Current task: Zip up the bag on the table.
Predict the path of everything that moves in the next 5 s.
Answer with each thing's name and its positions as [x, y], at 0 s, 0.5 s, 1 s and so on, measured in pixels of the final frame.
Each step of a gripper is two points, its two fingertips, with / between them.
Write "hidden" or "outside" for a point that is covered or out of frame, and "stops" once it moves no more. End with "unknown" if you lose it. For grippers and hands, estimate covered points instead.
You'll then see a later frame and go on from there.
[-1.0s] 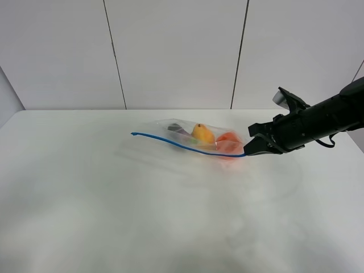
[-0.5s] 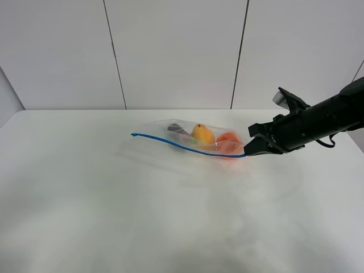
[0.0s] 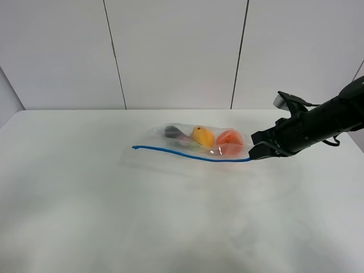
clear zip bag with blue zipper holding produce: [198, 143] [199, 141] [202, 145] [207, 151] [209, 165] [210, 169] stops
black robot gripper: [249, 154]/[251, 159] [247, 146]/[253, 149] [253, 147]/[266, 149] [269, 143]/[281, 147] [294, 140]/[305, 143] [307, 141]/[317, 143] [318, 126]/[330, 129] [339, 102]/[352, 106] [359, 81]/[363, 82] outside outside

